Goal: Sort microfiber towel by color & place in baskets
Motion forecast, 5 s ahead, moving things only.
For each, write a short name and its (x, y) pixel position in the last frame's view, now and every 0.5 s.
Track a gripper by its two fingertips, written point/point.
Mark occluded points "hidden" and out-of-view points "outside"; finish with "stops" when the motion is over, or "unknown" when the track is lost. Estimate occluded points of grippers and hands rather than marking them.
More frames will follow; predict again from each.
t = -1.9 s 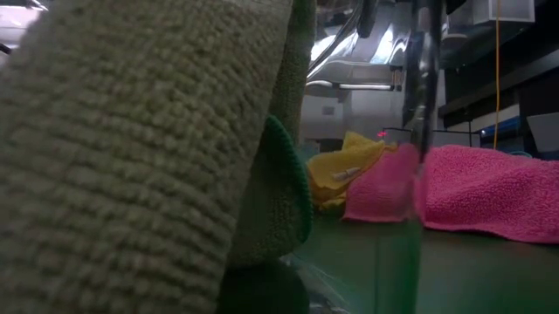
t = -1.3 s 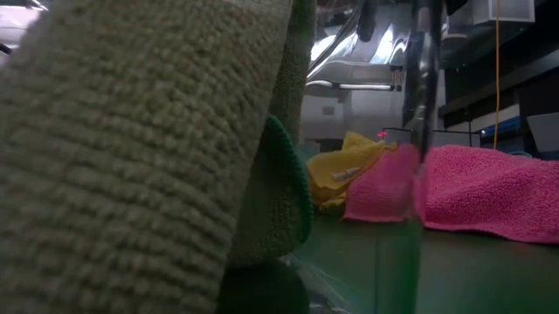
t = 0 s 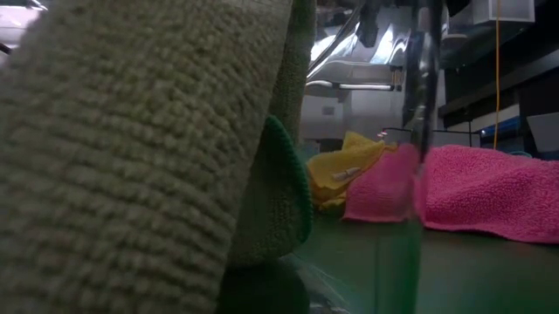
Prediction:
yellow towel with white tag: (348, 170) (348, 170) (348, 170) (348, 172) (346, 169) (338, 123) (336, 76) (329, 49) hidden hidden hidden
pink towel: (463, 192) (463, 192) (463, 192) (463, 192) (462, 190) (457, 181) (461, 190) (463, 194) stops
right gripper: (367, 47)/(452, 16) (383, 69)/(470, 12) (359, 93)/(448, 31) (357, 139)/(416, 119) (357, 147)/(396, 141) (343, 52)/(357, 53) outside outside outside outside outside

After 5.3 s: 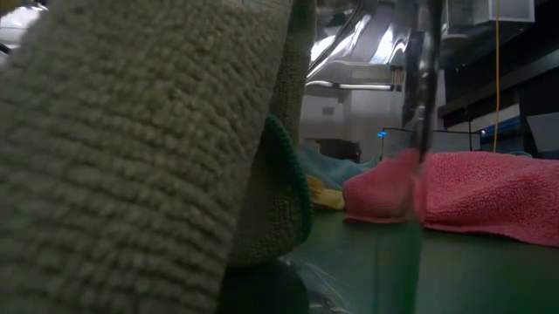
right gripper: outside outside (477, 125)/(528, 118) (505, 186)/(546, 184) (516, 193)/(540, 192) (524, 180)/(542, 180) outside outside outside outside outside
left gripper: outside outside (39, 74)/(61, 70) (38, 76)/(61, 72) (35, 70)/(61, 65) (35, 57)/(61, 52) outside outside outside outside outside

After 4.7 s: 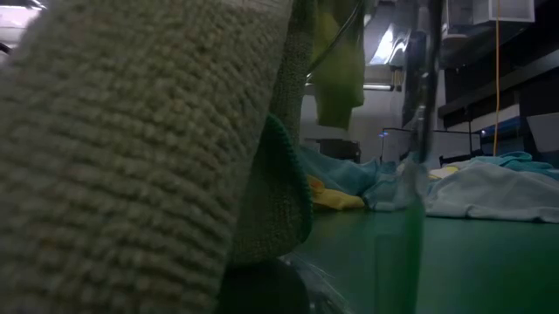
pink towel: hidden hidden hidden hidden (447, 12) (422, 7) hidden hidden hidden hidden hidden
lime green towel: (335, 52) (334, 51) (339, 42) (364, 38) (355, 128) (348, 170) stops
right gripper: outside outside outside outside outside outside outside outside outside (253, 74)/(284, 74) (256, 90)/(281, 90)

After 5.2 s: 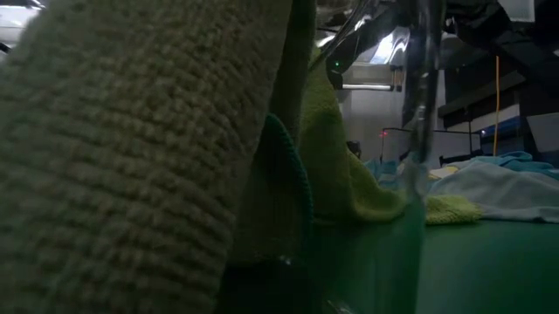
lime green towel: (348, 170) (348, 170) (348, 170) (359, 146) hidden hidden hidden hidden (214, 65) (207, 76) (196, 70)
pale green towel with dark green trim: (148, 157) (148, 157) (148, 157) (148, 157) (148, 157) (148, 157) (147, 157) (142, 157) (132, 165) (128, 169) (125, 169)
right gripper: (258, 100)/(279, 100) (265, 100)/(273, 100) (266, 68)/(275, 68) outside outside outside (365, 75)/(411, 63) (366, 87)/(411, 77) (367, 89)/(411, 80) (366, 90)/(411, 82) (359, 123)/(408, 115)
left gripper: outside outside outside outside outside outside outside outside (153, 92)/(166, 92) (156, 110)/(170, 110) (154, 117)/(167, 117)

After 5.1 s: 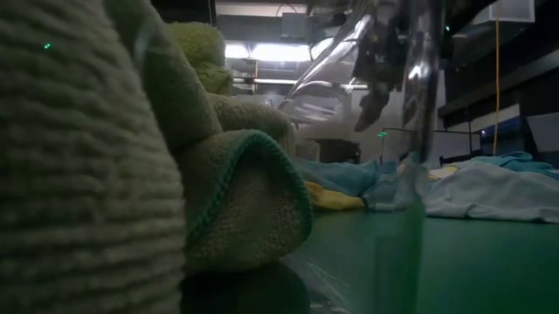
lime green towel: (194, 68) (204, 47) (208, 44) (205, 44) (201, 44) (199, 47) stops
blue towel: (330, 177) (330, 177) (330, 177) (330, 177) (330, 177) (333, 168) (332, 142) (310, 77) (279, 38) (258, 42) hidden
right gripper: (357, 131)/(407, 124) (362, 160)/(404, 155) (370, 175)/(402, 170) (373, 179)/(397, 177) (376, 182)/(390, 181) (363, 153)/(373, 153) (340, 89)/(348, 91) (321, 0)/(330, 0) outside (229, 20)/(237, 21) (213, 95)/(223, 97)
left gripper: (153, 118)/(166, 118) (146, 85)/(180, 82) (144, 75)/(183, 71) (139, 68)/(180, 63) (133, 60)/(176, 56) (124, 53)/(167, 49) (114, 48)/(157, 44) outside outside outside outside

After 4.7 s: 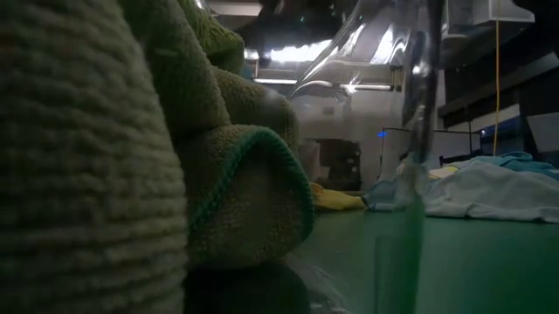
yellow towel: (325, 198) (325, 198) (325, 198) (325, 198) (325, 198) (325, 198) (325, 198) (328, 192) (328, 161) (333, 137) (334, 131)
right gripper: (205, 61)/(214, 63) (218, 118)/(229, 120) (214, 120)/(245, 122) (253, 82)/(300, 81) (327, 124)/(354, 113) (327, 171)/(358, 165) (336, 199)/(354, 197) (349, 188)/(358, 187) (350, 126)/(359, 125) (352, 74)/(362, 73) (352, 55)/(362, 54)
left gripper: outside outside outside outside outside outside outside outside (205, 35)/(223, 28) (226, 63)/(247, 53) (250, 82)/(271, 75)

